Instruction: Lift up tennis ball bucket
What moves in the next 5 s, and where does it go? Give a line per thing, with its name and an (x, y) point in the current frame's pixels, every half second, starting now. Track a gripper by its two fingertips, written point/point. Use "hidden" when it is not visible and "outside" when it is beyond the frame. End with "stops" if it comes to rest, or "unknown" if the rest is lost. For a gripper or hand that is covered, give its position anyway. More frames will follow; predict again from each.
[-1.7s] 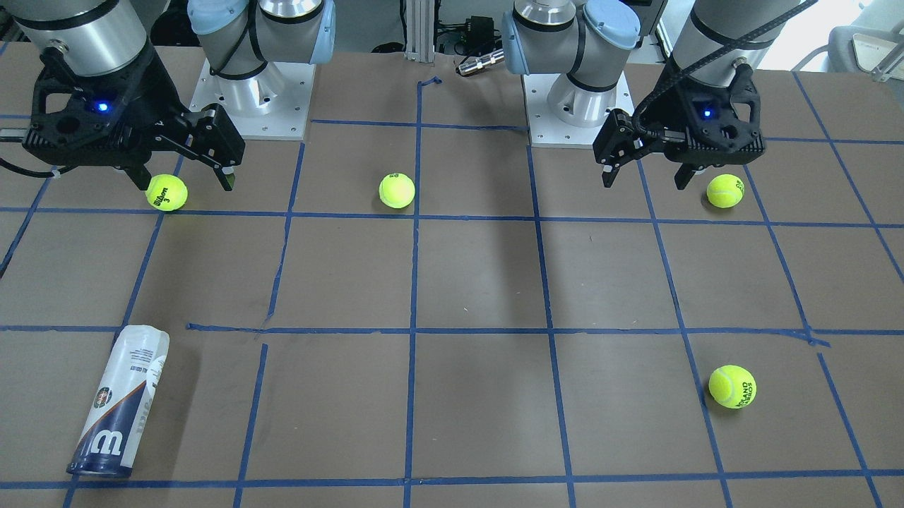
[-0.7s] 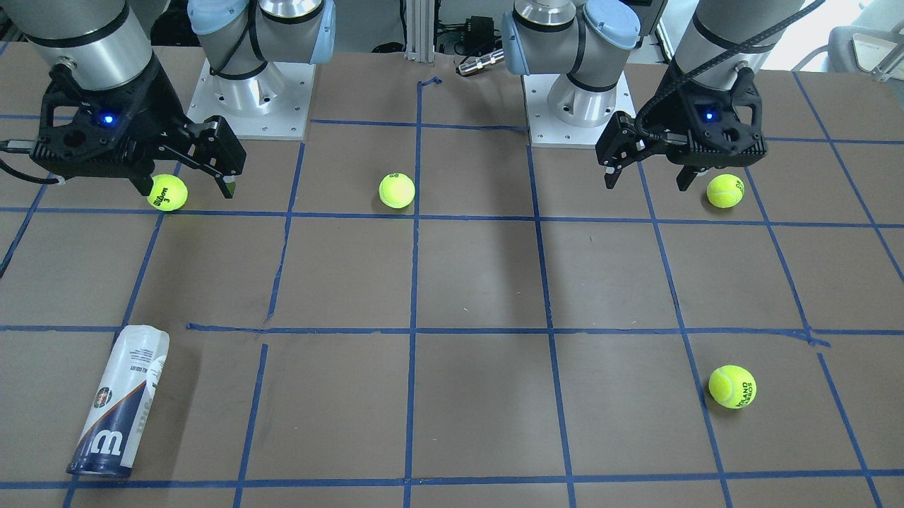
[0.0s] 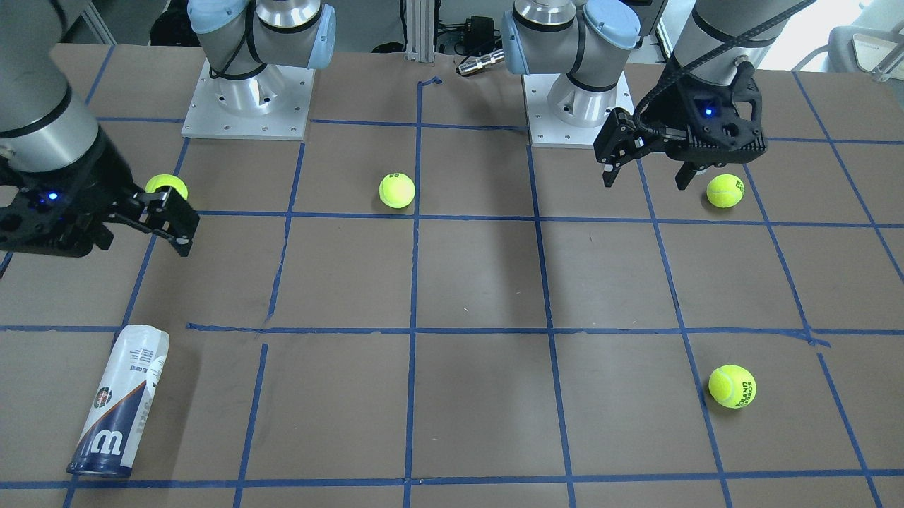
white and blue tennis ball can: (120, 401) (120, 401) (120, 401) (120, 401) (120, 401) (120, 401) (120, 401) (119, 401) (118, 401) (193, 384) (299, 360)
robot's right gripper: (186, 251)/(113, 245) (126, 337)/(59, 331) (138, 389)/(77, 383) (150, 408)/(92, 402) (159, 409)/(104, 404) (161, 410)/(106, 405) (164, 409)/(110, 404) (160, 409)/(112, 405) (151, 409)/(115, 407) (193, 396)/(154, 404) (316, 358)/(284, 380)

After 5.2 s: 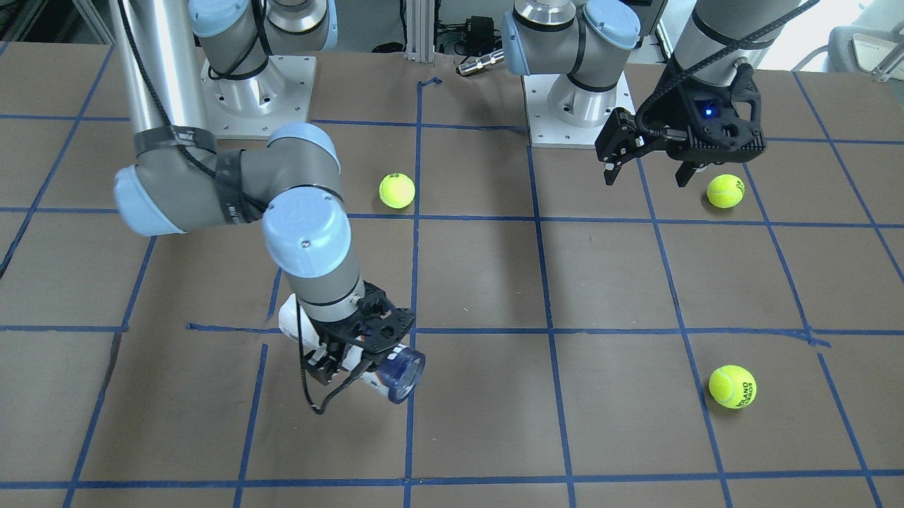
white and blue tennis ball can: (352, 349) (405, 337) (443, 329) (455, 328) (464, 326) (469, 324) stops
robot's left gripper: (674, 183)/(609, 182) (676, 183)/(611, 182) (676, 182)/(611, 181) (676, 183)/(611, 182) (676, 184)/(611, 183) (676, 185)/(611, 183) (676, 185)/(611, 183) (676, 185)/(611, 183) (675, 185)/(611, 184) (675, 186)/(610, 185) (649, 215)/(589, 210)
robot's right gripper: (364, 341)/(340, 368) (421, 322)/(417, 354) (454, 316)/(460, 346) (465, 316)/(471, 345) (469, 314)/(473, 344) (475, 311)/(479, 342) (474, 302)/(478, 346) (475, 303)/(479, 348) (460, 294)/(460, 341) (425, 282)/(416, 334) (379, 271)/(353, 325)

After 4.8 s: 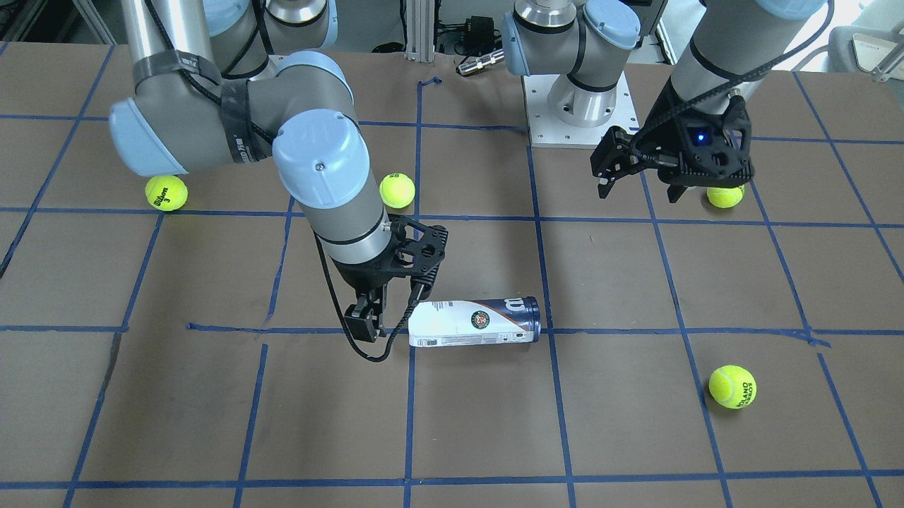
white and blue tennis ball can: (473, 323) (473, 323) (473, 323) (473, 323) (472, 323) (465, 322) (458, 321) (452, 320) (467, 327) (494, 338) (522, 345)
robot's left gripper: (664, 200)/(601, 196) (614, 246)/(561, 236) (579, 295)/(534, 280) (562, 314)/(521, 297) (553, 321)/(515, 305) (540, 321)/(505, 306) (528, 317)/(497, 303) (510, 313)/(505, 311) (521, 315)/(518, 315) (547, 322)/(547, 322) (575, 326)/(575, 326)
robot's right gripper: (398, 276)/(379, 330) (329, 242)/(284, 293) (294, 187)/(226, 220) (280, 178)/(204, 193) (262, 177)/(186, 177) (246, 167)/(169, 164) stops

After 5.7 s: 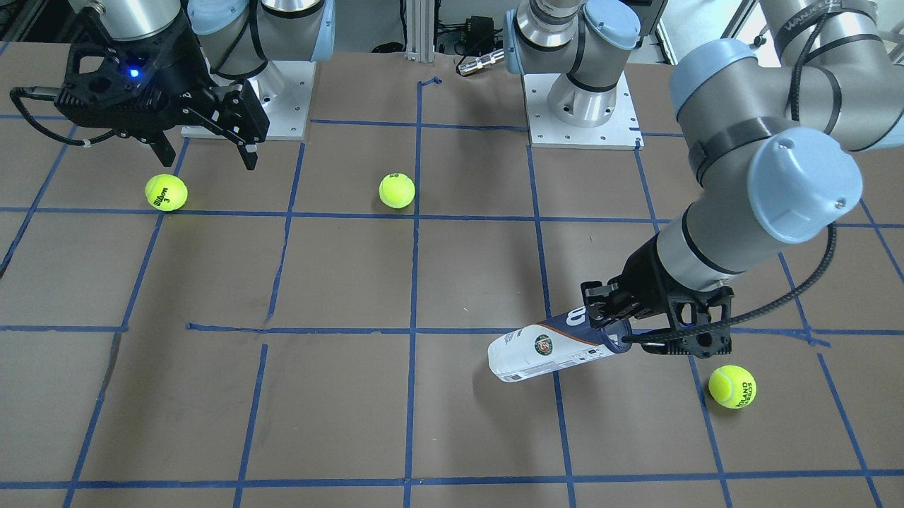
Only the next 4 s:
white and blue tennis ball can: (559, 344) (560, 360) (560, 375) (552, 382) (536, 380) (515, 370) stops
robot's left gripper: (596, 321)/(596, 321) (598, 318)/(598, 318) (577, 341)/(577, 341) (557, 357)/(557, 357) (551, 352)/(533, 348) (564, 335)/(497, 322) (563, 320)/(490, 307) (623, 290)/(547, 283) (686, 250)/(612, 246)

